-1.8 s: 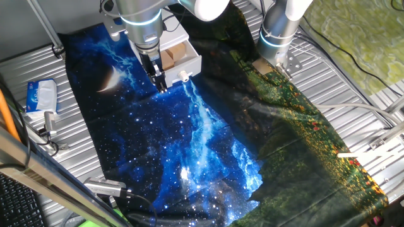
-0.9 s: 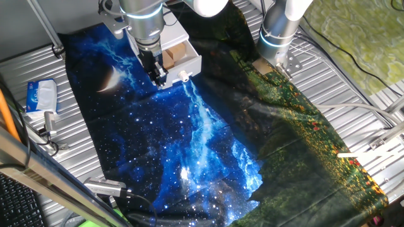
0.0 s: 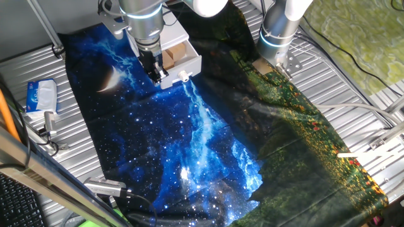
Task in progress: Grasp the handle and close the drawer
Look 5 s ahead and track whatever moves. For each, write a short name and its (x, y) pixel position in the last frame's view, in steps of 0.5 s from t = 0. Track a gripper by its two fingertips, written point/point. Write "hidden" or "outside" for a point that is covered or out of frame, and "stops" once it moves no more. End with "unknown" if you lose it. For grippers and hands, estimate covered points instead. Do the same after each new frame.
gripper: (155, 84)/(155, 84) (155, 84)/(155, 84) (156, 86)/(156, 86) (156, 89)/(156, 89) (151, 93)/(151, 93) (147, 95)/(147, 95) (147, 95)/(147, 95) (147, 95)/(147, 95) (147, 94)/(147, 94) (147, 94)/(147, 94) (154, 94)/(151, 96)

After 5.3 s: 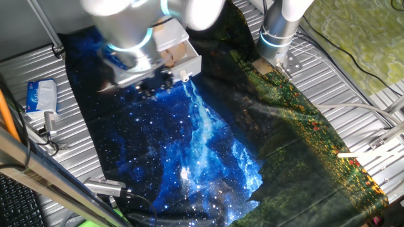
gripper: (165, 92)/(157, 96) (180, 88)/(170, 93) (182, 87)/(172, 92) (182, 87)/(174, 90) (178, 89)/(178, 89) (177, 89)/(177, 89) (178, 89)/(178, 89) (179, 88)/(177, 89) (187, 84)/(182, 86) (190, 82)/(185, 84) (190, 82)/(185, 85)

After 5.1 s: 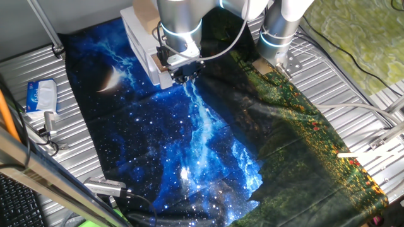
gripper: (190, 82)/(185, 84) (191, 82)/(183, 86) (191, 80)/(181, 85) (189, 79)/(180, 84) (188, 79)/(181, 83) (187, 79)/(181, 82) (187, 79)/(181, 81) (187, 76)/(181, 79) (186, 76)/(180, 79) (186, 75)/(180, 78) (185, 73)/(179, 76)

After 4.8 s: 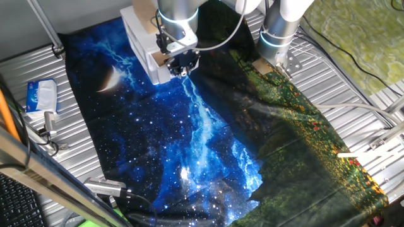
white plastic drawer with handle: (171, 54) (169, 50) (168, 48) (167, 47) (167, 46) (166, 45) (166, 45) (166, 44) stops
gripper: (185, 74)/(180, 77) (184, 70)/(179, 72) (184, 67)/(178, 69) (183, 64)/(178, 67) (183, 65)/(177, 67) (182, 64)/(176, 67) (182, 64)/(176, 66) (181, 63)/(176, 66) stops

